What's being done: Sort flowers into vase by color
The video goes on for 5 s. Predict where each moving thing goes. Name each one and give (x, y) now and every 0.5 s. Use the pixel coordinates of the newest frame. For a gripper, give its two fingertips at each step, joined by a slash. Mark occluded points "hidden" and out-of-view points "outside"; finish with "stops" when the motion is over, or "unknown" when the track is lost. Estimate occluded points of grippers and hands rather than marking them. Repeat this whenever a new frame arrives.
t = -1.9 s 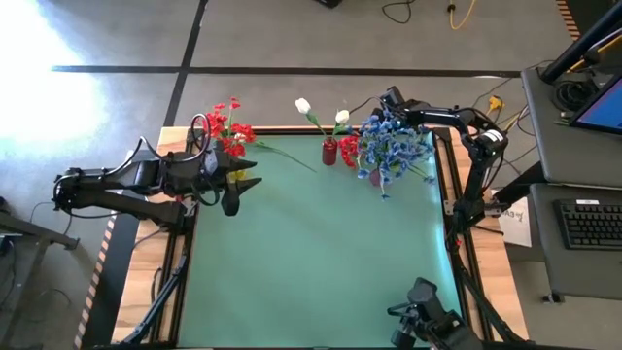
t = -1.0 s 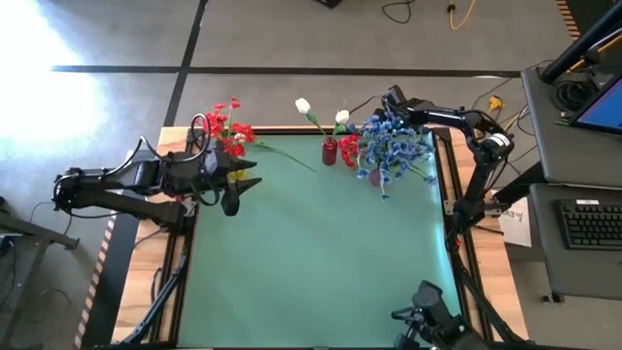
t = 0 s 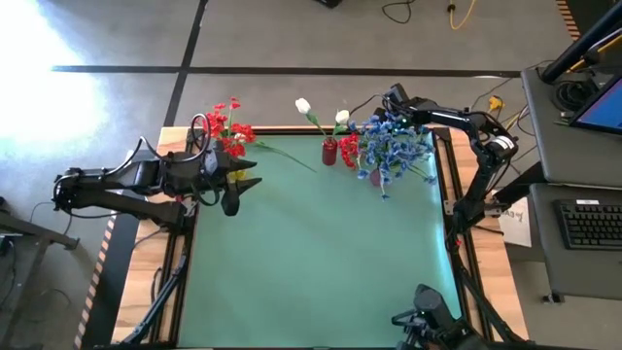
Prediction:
red flower bouquet: (358, 149) (358, 149) (358, 149) (358, 150) (357, 149) (357, 147) (356, 134) (356, 100) (362, 62) (367, 23) (326, 96)
robot's left gripper: (256, 166)/(260, 179) (256, 166)/(261, 179) (262, 169)/(266, 182) (262, 169)/(266, 182) (262, 169)/(266, 183) (262, 167)/(266, 181) (262, 167)/(266, 181) (262, 166)/(267, 180) (268, 163)/(273, 177) (281, 160)/(284, 176) (290, 164)/(292, 181)
robot's right gripper: (376, 136)/(377, 135) (374, 142)/(378, 135) (373, 145)/(376, 138) (375, 152)/(378, 140) (376, 153)/(377, 141) (376, 155)/(378, 146) (378, 150)/(378, 149) (375, 115)/(376, 114) (379, 60)/(379, 60) (372, 54)/(372, 53) (340, 126)/(340, 125)

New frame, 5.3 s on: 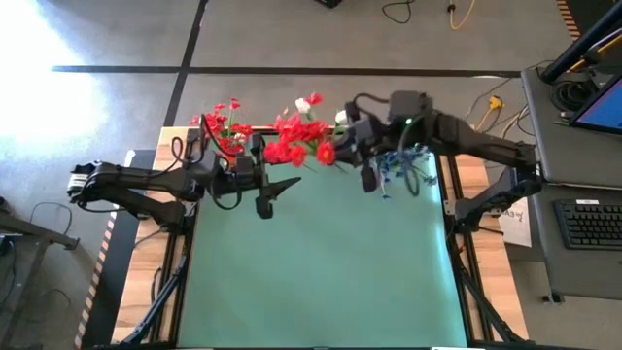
red flower bouquet: (301, 139) (290, 158) (281, 170) (277, 160) (241, 141) (204, 126) (171, 115) (166, 109) (170, 116) (177, 123) (182, 125)
robot's left gripper: (298, 160)/(300, 177) (308, 167)/(310, 184) (315, 173)/(316, 188) (313, 181)/(313, 181) (286, 170)/(286, 170) (230, 146)/(230, 146) (195, 132)/(195, 132) (197, 132)/(197, 132) (197, 133)/(197, 133) (205, 140)/(205, 140) (210, 141)/(210, 141)
robot's right gripper: (322, 156)/(322, 155) (307, 176)/(307, 175) (297, 180)/(297, 179) (300, 178)/(299, 167) (317, 172)/(316, 154) (316, 174)/(315, 157) stops

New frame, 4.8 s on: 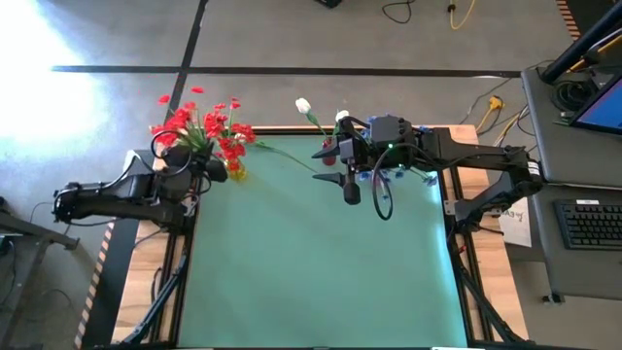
red flower bouquet: (184, 127) (190, 123) (199, 119) (200, 119) (201, 123) (201, 124) (202, 125) (202, 126) (201, 127) (207, 130) (214, 133)
robot's left gripper: (212, 143)/(212, 143) (212, 139)/(212, 139) (219, 136)/(219, 136) (219, 136)/(219, 136) (220, 140)/(220, 140) (220, 141)/(220, 141) (223, 142)/(223, 142) (219, 143)/(227, 145) (218, 146)/(230, 150) (224, 148)/(225, 149) (227, 152)/(228, 152)

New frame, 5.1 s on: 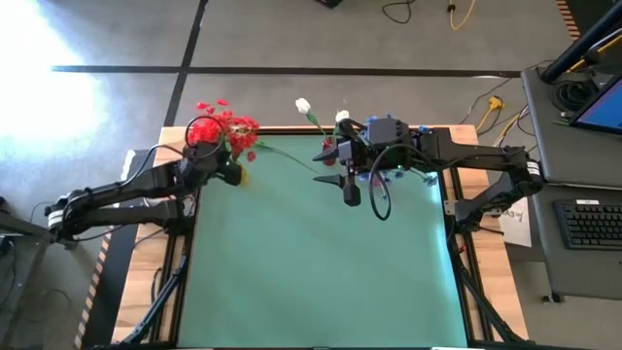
robot's left gripper: (228, 152)/(228, 153) (228, 155)/(229, 155) (227, 157)/(234, 161) (216, 154)/(228, 160) (204, 164)/(217, 170) (202, 166)/(213, 173) (236, 161)/(244, 174) (261, 166)/(269, 179) (262, 157)/(268, 174) (288, 182)/(288, 200) (290, 194)/(286, 209)
robot's right gripper: (315, 178)/(314, 161) (315, 179)/(314, 162) (315, 179)/(314, 162) (315, 179)/(314, 162) (315, 179)/(314, 162) (315, 154)/(318, 138) (328, 147)/(333, 132) (354, 152)/(359, 137) (367, 191)/(372, 178) (384, 236)/(386, 221) (395, 255)/(395, 239)

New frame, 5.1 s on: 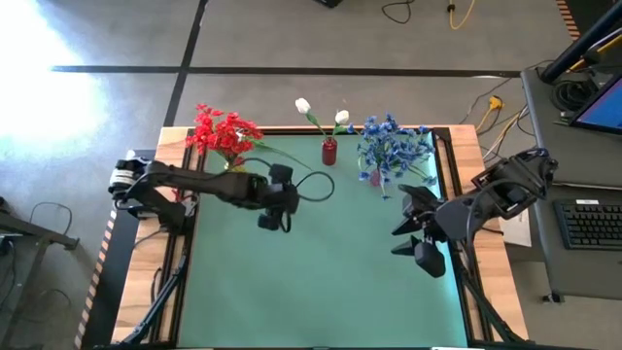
white tulip with long stem: (310, 117) (312, 113) (314, 109) (314, 108) (316, 107) stops
robot's left gripper: (290, 189)/(286, 204) (296, 167)/(292, 180) (292, 157)/(288, 169) (293, 155)/(291, 165) (286, 159)/(284, 169) (290, 154)/(289, 165) (292, 152)/(290, 163) stops
robot's right gripper: (394, 253)/(395, 237) (393, 251)/(393, 235) (388, 251)/(388, 235) (388, 250)/(388, 235) (387, 251)/(387, 235) (384, 253)/(385, 237) (383, 253)/(384, 238) (383, 253)/(384, 238) (383, 253)/(384, 238) (383, 253)/(384, 238) (377, 240)/(379, 223)

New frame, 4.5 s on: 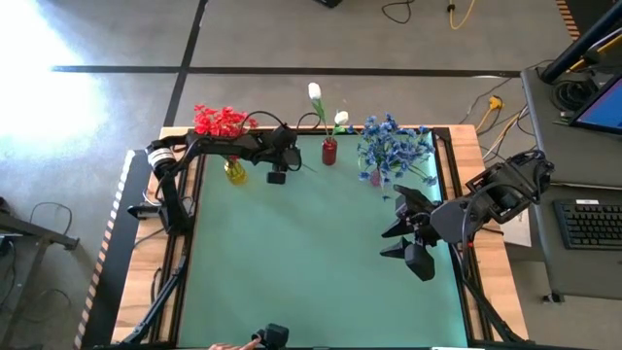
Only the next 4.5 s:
robot's left gripper: (290, 155)/(288, 163) (290, 155)/(289, 160) (290, 142)/(291, 148) (287, 162)/(287, 169) (286, 176)/(287, 182) (290, 184)/(292, 191) (282, 183)/(283, 190) (279, 185)/(280, 192) (279, 200)/(279, 207) (277, 190)/(279, 197)
robot's right gripper: (383, 253)/(384, 238) (377, 240)/(379, 223) (350, 191)/(355, 174) (342, 185)/(347, 169) (349, 188)/(354, 171) (343, 191)/(348, 175) (322, 209)/(325, 193) (297, 226)/(299, 208) (326, 226)/(329, 210) (327, 223)/(332, 208)

